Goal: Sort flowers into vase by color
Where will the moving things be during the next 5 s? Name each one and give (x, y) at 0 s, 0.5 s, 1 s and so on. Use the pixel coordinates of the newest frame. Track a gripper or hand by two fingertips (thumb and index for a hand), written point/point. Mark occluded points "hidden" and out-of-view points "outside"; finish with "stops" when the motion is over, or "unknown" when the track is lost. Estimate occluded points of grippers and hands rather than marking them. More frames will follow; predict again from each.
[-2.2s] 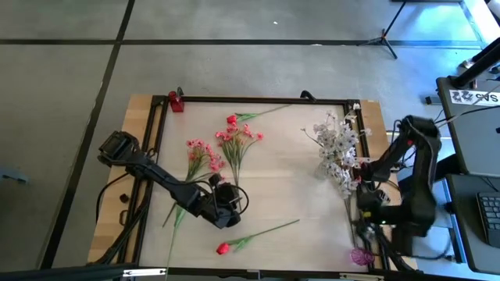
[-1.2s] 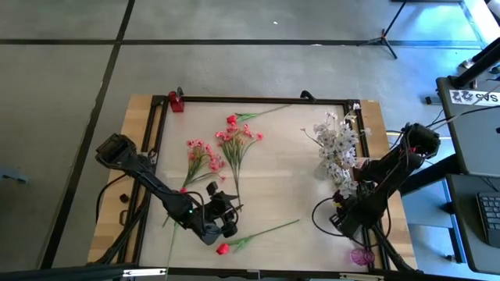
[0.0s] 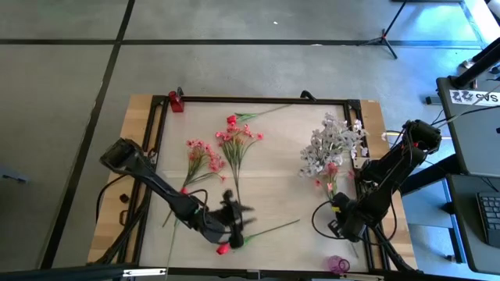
pink flower bunch: (336, 205) (339, 209) (338, 205) (341, 200) (342, 209) (344, 226) (355, 238) (337, 222) (333, 197) (342, 186) (360, 218)
robot's left gripper: (255, 213)/(257, 221) (264, 225)/(264, 234) (264, 227)/(264, 236) (264, 226)/(264, 235) (264, 222)/(265, 231) (268, 214)/(270, 222) (272, 203)/(274, 211) (272, 206)/(273, 214) (271, 209)/(272, 218) stops
robot's right gripper: (340, 221)/(342, 219) (339, 217)/(349, 209) (336, 202)/(341, 200) (341, 197)/(341, 197) (353, 214)/(353, 214) (349, 228)/(349, 228) (350, 230)/(350, 230) (339, 224)/(339, 224) (329, 199)/(329, 199) (344, 188)/(344, 188) (360, 224)/(360, 224)

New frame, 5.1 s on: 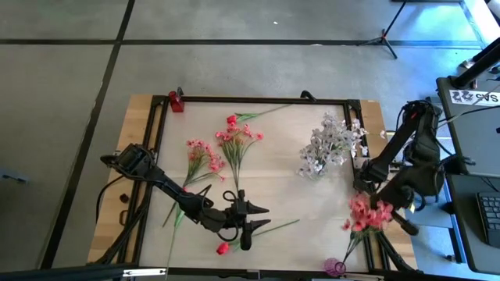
pink flower bunch: (364, 224) (366, 247) (362, 249) (360, 246) (363, 256) (360, 256) stops
pink flower bunch: (237, 158) (237, 158) (237, 158) (237, 158) (237, 158) (237, 158) (237, 158) (237, 158) (237, 157) (237, 154) (247, 145)
purple glass vase: (334, 267) (336, 265) (343, 267) stops
robot's left gripper: (269, 212)/(270, 220) (269, 212)/(270, 220) (269, 211)/(271, 219) (269, 210)/(271, 218) (269, 210)/(271, 218) (269, 210)/(271, 218) (270, 208)/(272, 216) (244, 166)/(250, 171) (235, 155)/(242, 157) (235, 157)/(236, 157) (244, 147)/(244, 147)
robot's right gripper: (360, 230)/(360, 230) (358, 250)/(358, 249) (349, 246)/(348, 246) (351, 246)/(346, 242) (362, 252)/(351, 244) (374, 250)/(363, 241) (363, 251)/(353, 236) (358, 218)/(352, 204) (356, 202)/(351, 189) (357, 192)/(352, 179) (372, 145)/(365, 132)

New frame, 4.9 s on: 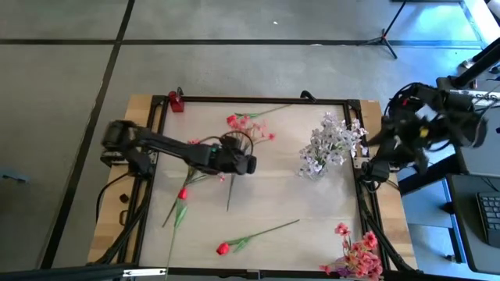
pink flower bunch: (245, 151) (258, 125) (255, 117) (264, 132) (271, 139) (277, 143) (327, 156) (417, 207) (445, 256) (433, 278) (412, 279)
robot's left gripper: (244, 152)/(244, 152) (255, 134)/(255, 134) (253, 134)/(253, 134) (254, 150)/(254, 150) (268, 164)/(268, 164) (270, 161)/(269, 165) (248, 173)/(245, 180) (237, 171)/(235, 178) (233, 186)/(229, 192) stops
robot's right gripper: (371, 158)/(363, 146) (370, 135)/(368, 120) (353, 170)/(352, 153) (289, 161)/(291, 143) (265, 164)/(266, 147) (265, 152)/(266, 147) (310, 157)/(309, 155) (444, 208)/(443, 207) (445, 279)/(445, 279) outside outside

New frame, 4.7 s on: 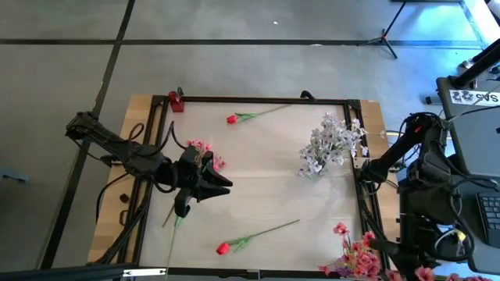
pink flower bunch: (356, 255) (356, 255) (354, 254) (352, 252) (346, 244) (349, 237) (354, 230) (357, 226) (358, 223) (363, 221) (368, 220)
pink flower bunch: (430, 279) (403, 279) (391, 278) (385, 277) (378, 274) (380, 271) (384, 267) (383, 261) (380, 255) (367, 253) (351, 250)
purple glass vase: (345, 267) (345, 267) (345, 267) (344, 266) (343, 258) (345, 253) (347, 248) (348, 247) (348, 247) (345, 248) (343, 249)
robot's left gripper: (232, 185)/(230, 191) (233, 186)/(230, 192) (233, 186)/(230, 193) (233, 186)/(231, 193) (233, 187)/(231, 193) (233, 186)/(231, 192) (235, 181)/(233, 187) (235, 181)/(233, 187) (235, 181)/(233, 187) (235, 180)/(234, 186) (236, 172)/(235, 177)
robot's right gripper: outside outside outside outside outside (370, 275)/(370, 275) (374, 270)/(374, 270) (375, 261)/(373, 259) (376, 262)/(365, 254) (384, 255)/(368, 242) (401, 251)/(385, 238)

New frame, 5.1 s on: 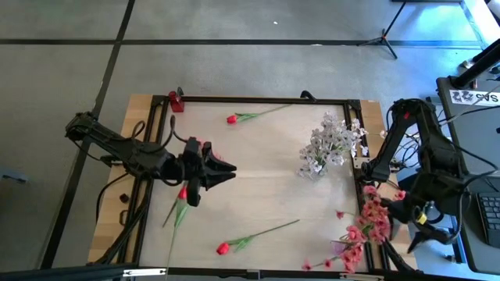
pink flower bunch: (195, 172) (195, 172) (195, 172) (195, 172) (195, 172) (203, 150) (232, 114) (247, 123) (257, 143) (268, 162) (271, 170)
red tulip: (177, 226) (177, 226) (177, 226) (177, 226) (177, 226) (187, 228) (194, 229) stops
robot's left gripper: (237, 169)/(236, 175) (242, 164)/(242, 169) (207, 155)/(212, 158) (191, 166)/(198, 171) (189, 173)/(197, 176) (204, 153)/(204, 153) (236, 113)/(236, 113) (264, 132)/(265, 132) (275, 162)/(275, 162) (279, 174)/(279, 174) (282, 178)/(282, 179)
robot's right gripper: (407, 253)/(391, 240) (446, 246)/(420, 236) (408, 185)/(389, 169) (391, 198)/(377, 179) (388, 207)/(374, 188) (386, 209)/(374, 187) (374, 192)/(369, 171) (335, 192)/(333, 171) (310, 192)/(309, 160) (292, 203)/(291, 173) (288, 203)/(288, 174)

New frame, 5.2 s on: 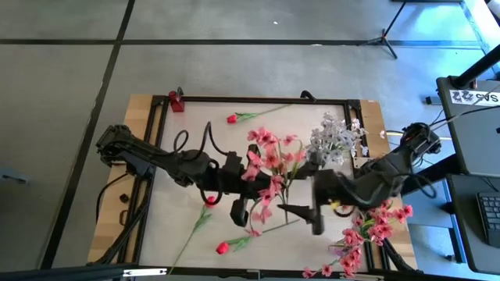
pink flower bunch: (373, 222) (373, 222) (373, 222) (373, 222) (373, 222) (373, 221) (375, 219) (377, 216) (377, 213) (385, 214) (387, 213)
pink flower bunch: (273, 173) (274, 175) (305, 187) (353, 223) (401, 259) (411, 276) (387, 265) (382, 266) (380, 266) (380, 265) (368, 264)
purple glass vase: (342, 249) (342, 249) (342, 249) (342, 249) (342, 249) (342, 249) (343, 248) (344, 247) (346, 244) (347, 240) (348, 239)
human hand: outside outside outside outside outside outside outside (373, 50)/(379, 57) (316, 11)/(320, 17) outside outside
robot's left gripper: (284, 184)/(284, 184) (285, 184)/(284, 187) (259, 192)/(257, 203) (246, 212)/(244, 221) (260, 188)/(260, 196) (262, 180)/(263, 186) (261, 175)/(263, 182) (261, 172)/(263, 178) (262, 170)/(264, 177) (266, 166)/(269, 172) (267, 167)/(269, 173)
robot's right gripper: (278, 204)/(279, 176) (274, 192)/(275, 186) (293, 204)/(293, 203) outside/(399, 279) outside outside (372, 267)/(372, 266) (366, 266)/(366, 266) (366, 261)/(366, 261) (367, 255)/(367, 254) (369, 257)/(363, 249)

